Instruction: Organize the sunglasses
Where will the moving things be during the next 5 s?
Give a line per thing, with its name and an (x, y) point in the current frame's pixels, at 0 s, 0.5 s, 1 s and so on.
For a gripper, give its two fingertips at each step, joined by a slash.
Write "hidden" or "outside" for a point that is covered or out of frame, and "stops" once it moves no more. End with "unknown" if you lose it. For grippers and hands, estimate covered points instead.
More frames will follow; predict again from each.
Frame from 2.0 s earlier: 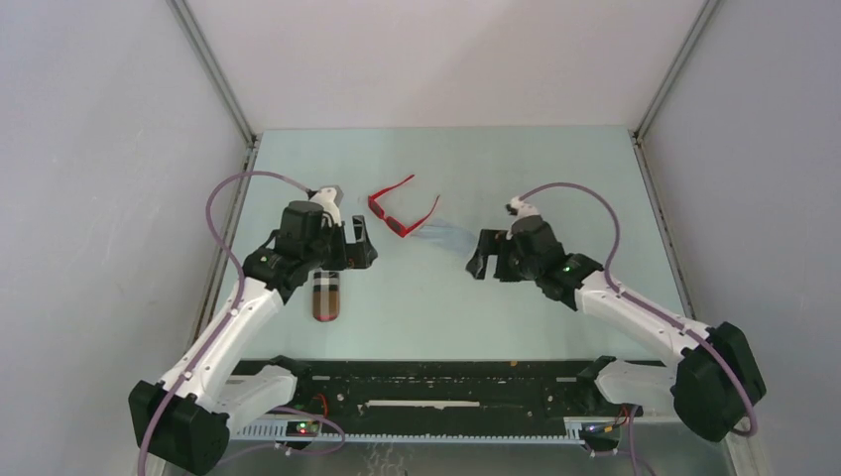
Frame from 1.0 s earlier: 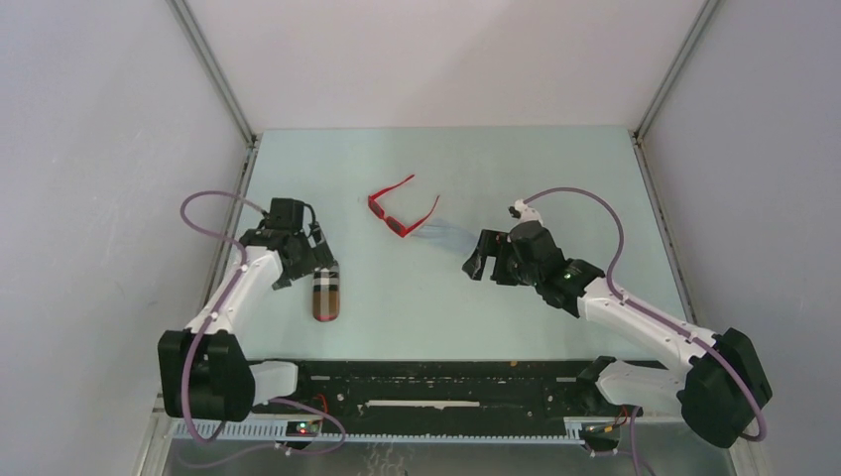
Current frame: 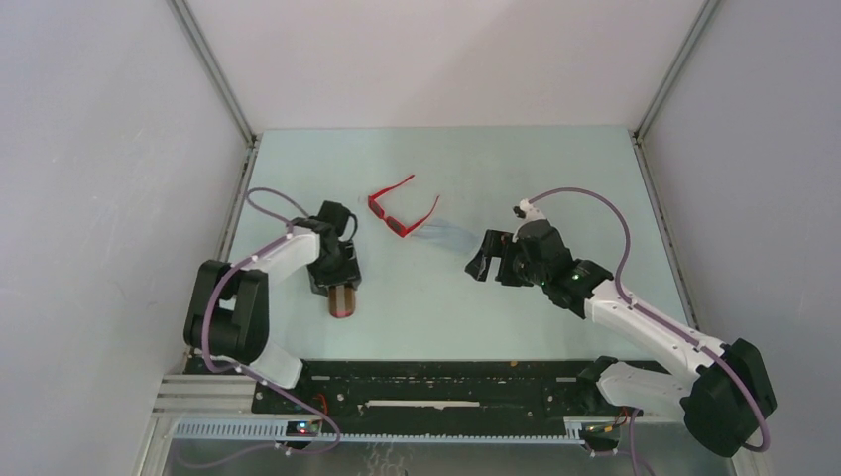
plaid glasses case: (340, 287) (411, 273) (448, 250) (457, 214) (460, 198) (459, 195) (457, 196) stops
robot's left gripper: (329, 294)/(354, 288) (407, 283)/(429, 280) (447, 267)/(463, 261) (459, 212)/(463, 201) (464, 208)/(463, 195) (464, 206)/(462, 193) (462, 207)/(461, 194) (447, 208)/(453, 193) (452, 200)/(453, 186) stops
robot's right gripper: (469, 268)/(499, 271) (482, 270)/(514, 275) (490, 258)/(511, 269) (484, 239)/(489, 245) (473, 221)/(471, 227) (464, 207)/(460, 213) (460, 209)/(457, 215) (461, 215)/(459, 221) stops

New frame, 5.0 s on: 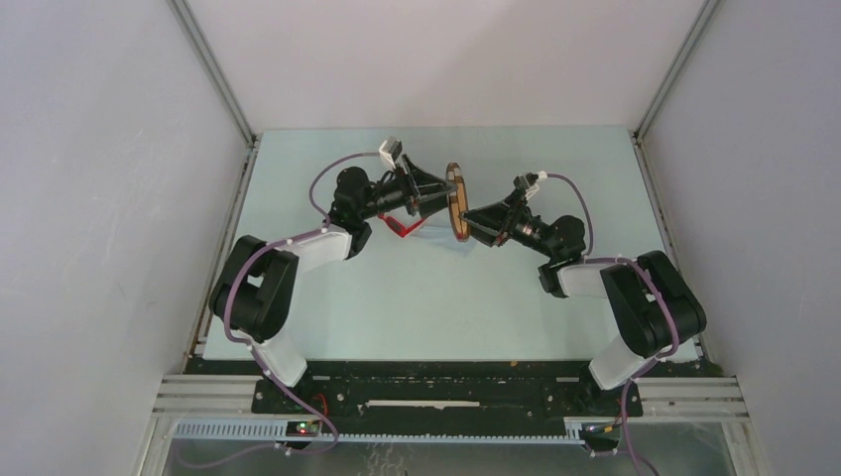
robot's left gripper: (456, 199)/(457, 187) (458, 198)/(459, 184) (458, 197)/(459, 185) (457, 194)/(457, 181) (459, 197)/(460, 184) (458, 193)/(458, 182) (448, 190)/(445, 181) (444, 190)/(440, 185) (444, 194)/(440, 189) (445, 196)/(441, 191) (444, 220)/(441, 211)
robot's right gripper: (460, 215)/(456, 222) (460, 214)/(456, 221) (460, 214)/(456, 221) (458, 209)/(454, 217) (456, 205)/(451, 215) (459, 201)/(453, 211) (464, 190)/(454, 205) (470, 179)/(457, 197) (472, 179)/(458, 199) (475, 182)/(462, 203) (476, 203)/(479, 214)

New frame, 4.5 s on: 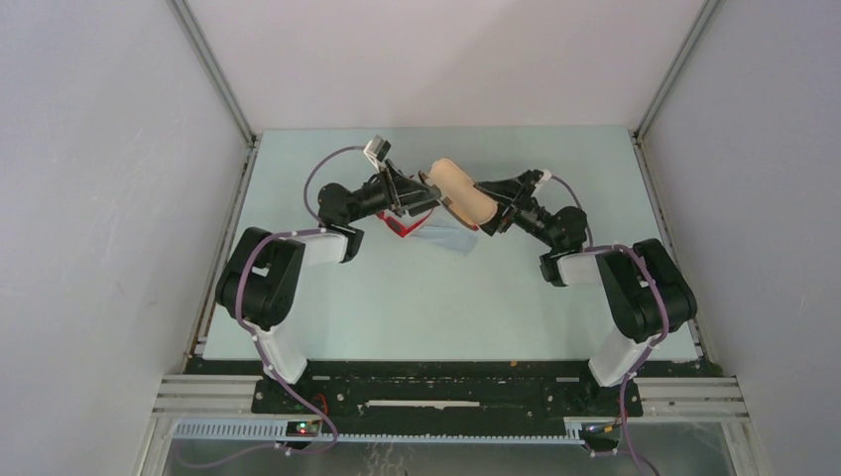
plaid glasses case: (459, 193) (463, 215) (467, 233) (469, 232) (483, 228) (485, 236) (463, 249) (499, 233) (514, 227) stops
robot's left gripper: (445, 198)/(441, 192) (445, 221)/(442, 212) (451, 233)/(448, 224) (451, 233)/(447, 225) (449, 236)/(450, 222) (379, 219)/(401, 206) (349, 233)/(375, 216) (351, 243)/(377, 226) stops
robot's right gripper: (476, 183)/(464, 203) (475, 205)/(479, 215) (472, 230)/(474, 235) (470, 235)/(471, 236) (494, 230)/(496, 231) (497, 242)/(499, 243) (462, 261)/(464, 263) (521, 248)/(522, 250) (513, 237)/(515, 255) (497, 241)/(517, 260) (445, 230)/(468, 231)

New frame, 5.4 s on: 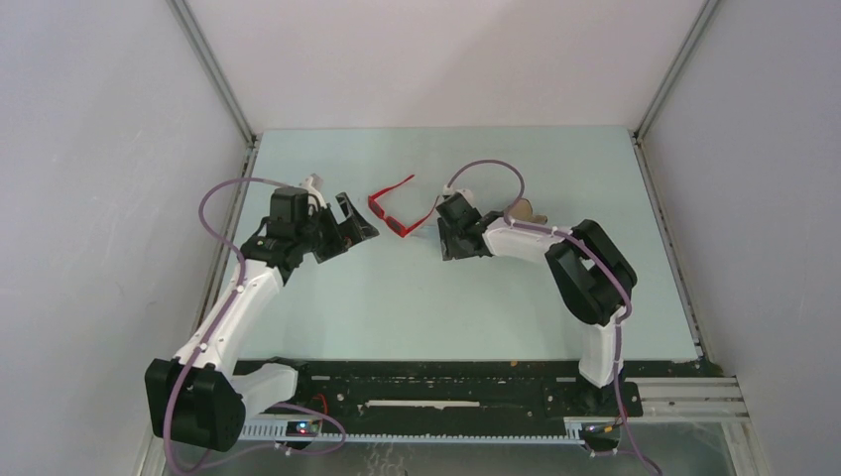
light blue cleaning cloth: (445, 237) (445, 237) hidden (442, 268) (442, 268) (442, 268) (442, 268) (437, 273) (416, 297) (409, 302) (409, 302)
robot's left gripper: (348, 247)/(376, 232) (348, 247)/(376, 232) (350, 252)/(379, 237) (362, 260)/(391, 247) (360, 260)/(390, 247) (355, 263)/(386, 251) (355, 263)/(386, 251) (352, 262)/(383, 250) (329, 261)/(358, 244) (351, 282)/(380, 268) (355, 293)/(384, 279)
robot's right gripper: (448, 254)/(465, 251) (454, 251)/(454, 251) (431, 306)/(449, 301) (452, 264)/(465, 265) (452, 257)/(452, 257) (450, 252)/(462, 252) (452, 252)/(454, 252) (442, 260)/(442, 260) (388, 308)/(396, 304) (430, 291)/(440, 289) (444, 283)/(451, 283)

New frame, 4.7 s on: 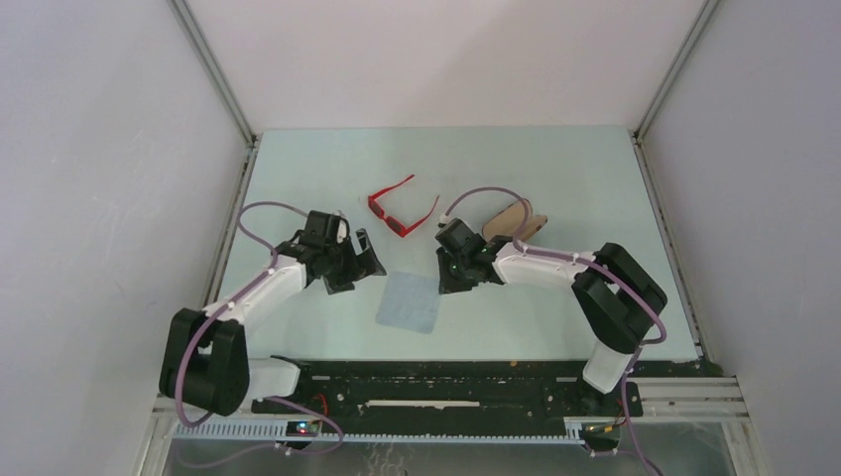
light blue cleaning cloth: (409, 302) (409, 302) (409, 302) (409, 302) (409, 302) (412, 300) (421, 291) (426, 284) stops
robot's left gripper: (355, 286)/(383, 272) (355, 292)/(385, 278) (356, 291)/(385, 277) (356, 291)/(385, 278) (356, 291)/(385, 277) (358, 292)/(388, 279) (365, 276)/(395, 265) (374, 268)/(402, 260) (386, 263)/(405, 258) (398, 258)/(408, 256) (403, 263)/(409, 262)
robot's right gripper: (442, 290)/(447, 289) (438, 277)/(443, 277) (436, 278)/(441, 278) (438, 278)/(445, 278) (438, 283)/(442, 282) (441, 282)/(441, 282) (445, 269)/(445, 269) (448, 260)/(452, 259) (451, 255)/(462, 251) (458, 259)/(470, 257) (459, 257)/(471, 256)

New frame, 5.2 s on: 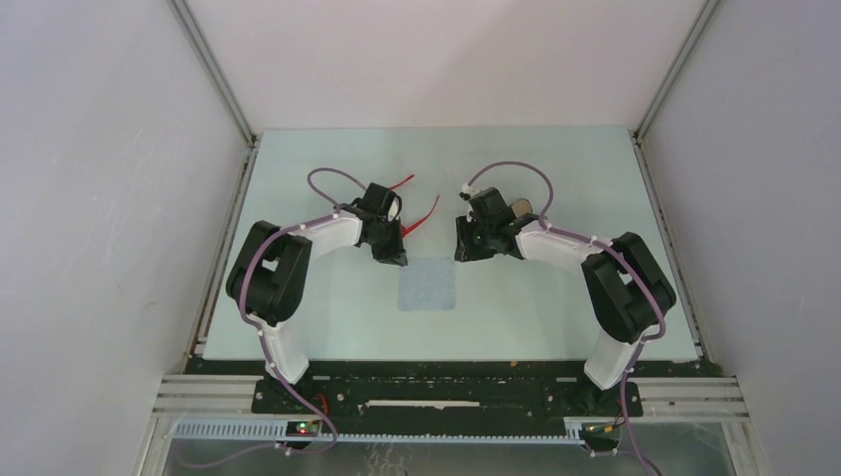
robot's right gripper: (458, 257)/(467, 255) (452, 258)/(461, 256) (454, 257)/(463, 255) (453, 257)/(463, 255) (450, 259)/(459, 257) (450, 257)/(452, 257) (448, 260)/(451, 260) (450, 261)/(450, 261) (452, 265)/(452, 265) (451, 272)/(451, 272) (454, 283)/(454, 283)

